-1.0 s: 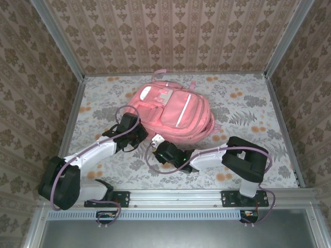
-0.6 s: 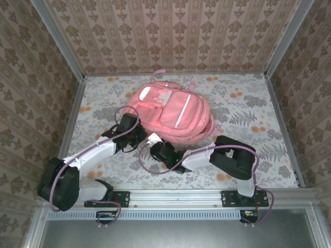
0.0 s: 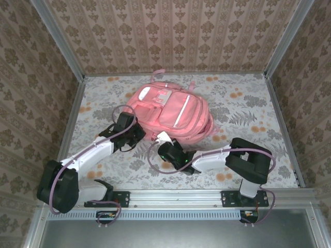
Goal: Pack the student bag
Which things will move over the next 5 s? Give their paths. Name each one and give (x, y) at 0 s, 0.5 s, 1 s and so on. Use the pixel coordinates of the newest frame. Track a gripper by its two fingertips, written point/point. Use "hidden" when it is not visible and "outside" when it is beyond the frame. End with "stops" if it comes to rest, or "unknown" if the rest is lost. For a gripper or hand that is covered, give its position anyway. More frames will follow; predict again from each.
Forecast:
pink backpack: (170, 113) (156, 114) (154, 114) (152, 114) (148, 117) (144, 121) (140, 122) (141, 121) (140, 121) (137, 121) (136, 121)
robot's left gripper: (143, 134)/(143, 134) (124, 131)/(124, 131) (125, 131)/(133, 124) (151, 152)/(161, 144) (157, 143)/(157, 143) (124, 144)/(124, 144) (103, 142)/(109, 134) (135, 153)/(142, 145) (148, 147)/(150, 143) (138, 145)/(139, 145) (142, 141)/(142, 141)
robot's right gripper: (164, 142)/(165, 141) (183, 145)/(184, 145) (178, 146)/(178, 146) (175, 148)/(175, 148) (177, 146)/(177, 146) (182, 140)/(183, 140) (163, 149)/(163, 149) (161, 150)/(162, 149) (162, 150)/(162, 150) (171, 139)/(171, 138) (173, 125)/(175, 124)

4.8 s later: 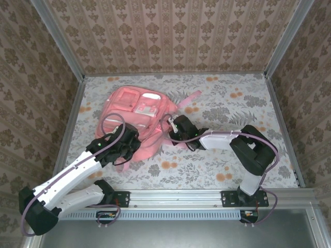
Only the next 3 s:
pink backpack: (135, 122) (139, 119) (144, 115) (144, 115) (144, 115) (146, 115) (148, 114)
robot's left gripper: (137, 144)/(137, 144) (156, 136)/(156, 136) (163, 130)/(179, 120) (94, 129)/(111, 118) (85, 131)/(103, 125) (93, 121)/(111, 118) (98, 118)/(116, 117)
robot's right gripper: (173, 132)/(173, 132) (185, 117)/(194, 114) (202, 112)/(222, 111) (216, 121)/(236, 121) (222, 117)/(241, 118) (224, 115)/(243, 116) (223, 114)/(241, 114)

